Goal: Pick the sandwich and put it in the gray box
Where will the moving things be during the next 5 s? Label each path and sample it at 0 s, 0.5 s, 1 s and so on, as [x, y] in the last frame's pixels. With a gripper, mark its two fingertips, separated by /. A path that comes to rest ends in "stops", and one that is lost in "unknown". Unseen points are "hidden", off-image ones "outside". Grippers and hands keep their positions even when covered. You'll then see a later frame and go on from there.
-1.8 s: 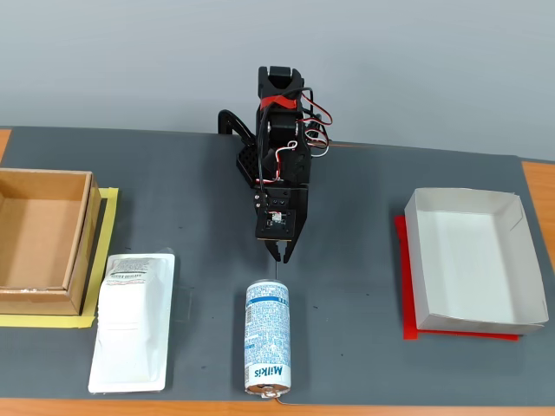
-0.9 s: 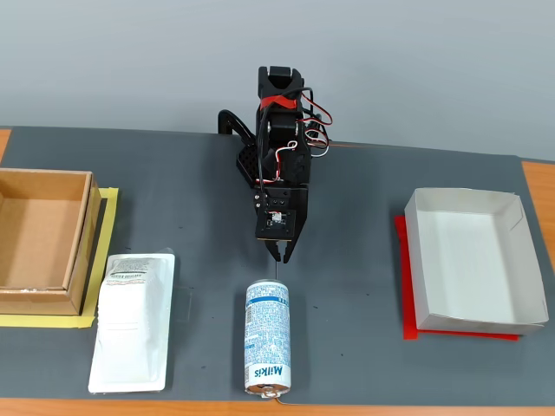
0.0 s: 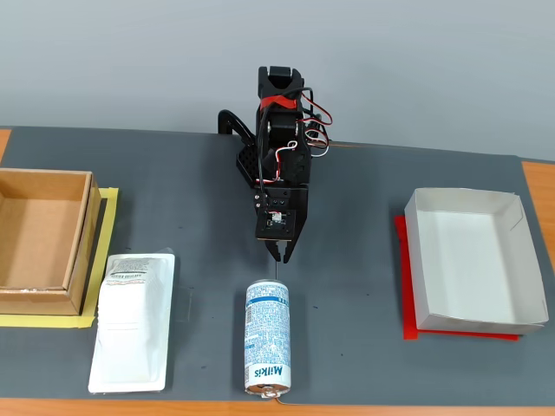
gripper: [280, 264]/[280, 264] [280, 264]/[280, 264] [280, 264]/[280, 264] [284, 259]/[284, 259] [283, 254]/[283, 254] [229, 267]/[229, 267] [184, 286]/[184, 285] [160, 283]/[160, 283] [160, 285]/[132, 281] [160, 285]/[114, 278] [165, 292]/[121, 288]

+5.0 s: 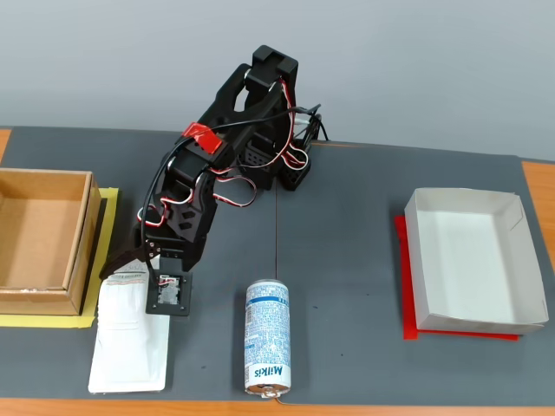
white packaged sandwich: [133, 323] [129, 325] [125, 327] [126, 328] [124, 327] [121, 326] [180, 330] [265, 322] [379, 289] [476, 244] [508, 246]
gripper: [165, 292]/[121, 288] [150, 301]/[106, 295] [146, 309]/[102, 303] [149, 311]/[109, 306] [143, 308]/[133, 307] [143, 308]/[133, 307] [195, 302]/[186, 301] [258, 284]/[248, 284] [379, 246]/[370, 248] [463, 204]/[457, 209] [500, 210]/[495, 216]

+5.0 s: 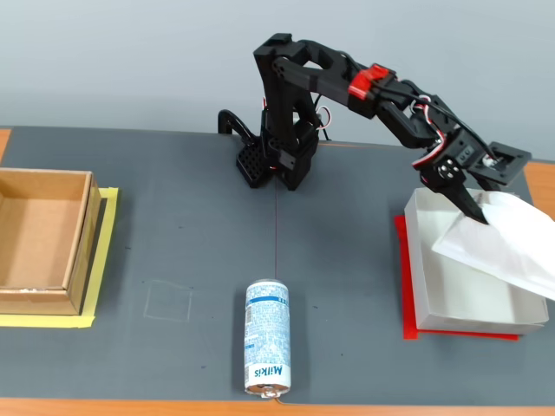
white packaged sandwich: [508, 246] [520, 256] [513, 263] [503, 269] [492, 275] stops
gripper: [500, 210]/[495, 216] [518, 222]/[515, 228] [511, 233]/[508, 240] [511, 233]/[507, 239] [511, 234]/[500, 258] [516, 226]/[507, 247] [495, 237]/[495, 237] [395, 264]/[394, 264] [283, 254]/[283, 254] [267, 255]/[267, 255] [262, 261]/[262, 261]

